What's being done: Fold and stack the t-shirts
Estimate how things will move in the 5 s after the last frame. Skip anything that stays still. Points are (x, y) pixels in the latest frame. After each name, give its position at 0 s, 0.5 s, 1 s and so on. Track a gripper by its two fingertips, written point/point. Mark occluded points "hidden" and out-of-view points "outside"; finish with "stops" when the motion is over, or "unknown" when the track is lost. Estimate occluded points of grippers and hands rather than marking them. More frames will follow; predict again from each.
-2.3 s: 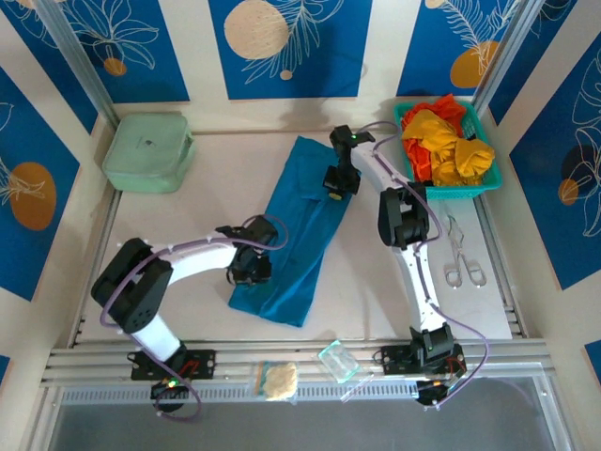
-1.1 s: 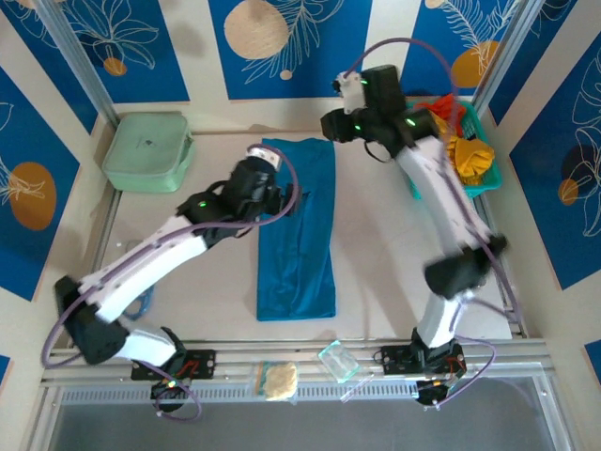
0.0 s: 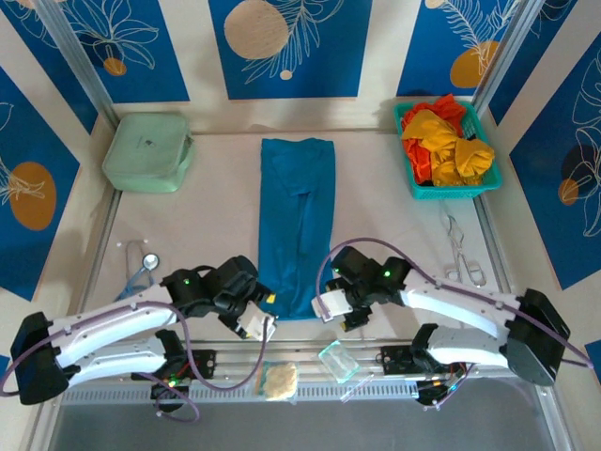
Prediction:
blue t-shirt: (297, 229) (297, 229) (297, 229) (297, 229) (297, 231) (299, 217) (300, 211) stops
robot's left gripper: (270, 302)/(256, 326) (270, 315)/(256, 335) (269, 309)/(257, 328) (267, 312)/(259, 324) (266, 307)/(266, 307) (267, 273)/(267, 274) (270, 227)/(270, 228) (274, 214)/(274, 215) (270, 175)/(273, 196) (270, 234)/(260, 257) (271, 254)/(259, 273)
robot's right gripper: (344, 321)/(333, 295) (339, 320)/(327, 299) (334, 317)/(325, 301) (334, 316)/(328, 306) (329, 310)/(329, 310) (339, 278)/(339, 278) (337, 223)/(337, 223) (333, 216)/(333, 215) (330, 205)/(339, 191) (339, 258)/(335, 235) (336, 275)/(328, 255)

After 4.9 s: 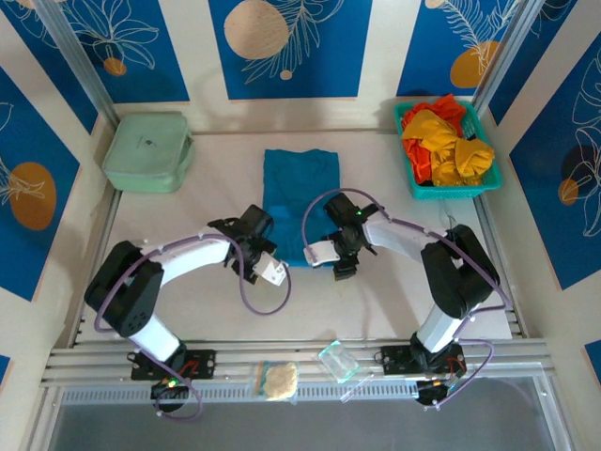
blue t-shirt: (300, 209) (300, 209) (303, 210) (305, 212) (302, 223) (300, 224) (300, 216) (300, 210) (300, 205) stops
robot's left gripper: (269, 255)/(257, 275) (269, 256)/(260, 269) (266, 259)/(265, 260) (263, 256)/(263, 257) (254, 259)/(254, 260) (259, 220)/(259, 220) (263, 197)/(262, 198) (263, 174)/(263, 190) (220, 123)/(242, 147) (229, 181)/(253, 191) (257, 214)/(272, 217)
robot's right gripper: (337, 274)/(329, 253) (334, 275)/(326, 256) (328, 264)/(326, 258) (329, 265)/(329, 264) (331, 274)/(331, 274) (337, 225)/(338, 224) (332, 198)/(333, 197) (335, 192)/(344, 179) (361, 155)/(385, 154) (330, 210)/(352, 213) (327, 217)/(341, 220)

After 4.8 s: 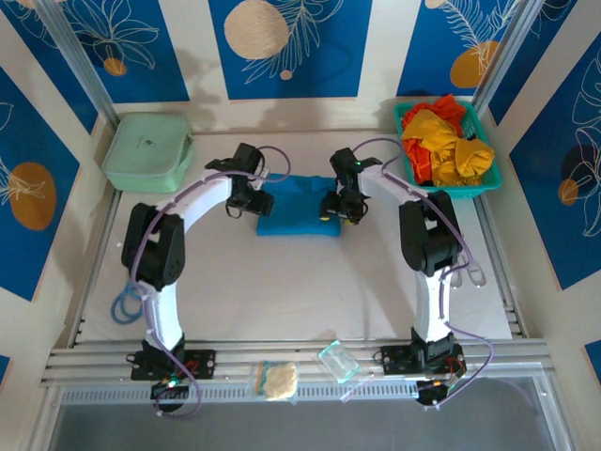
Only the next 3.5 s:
blue t-shirt: (300, 205) (300, 200) (303, 170) (300, 162) stops
robot's left gripper: (247, 205)/(266, 211) (270, 210)/(275, 211) (275, 181)/(278, 181) (261, 171)/(276, 175) (249, 149)/(277, 157) (204, 126)/(241, 135) (173, 206)/(208, 210) (173, 215)/(206, 216)
robot's right gripper: (327, 219)/(345, 222) (330, 216)/(332, 216) (332, 182)/(332, 182) (324, 172)/(332, 175) (322, 157)/(348, 165) (348, 168)/(379, 172) (375, 210)/(407, 209) (377, 218)/(407, 215)

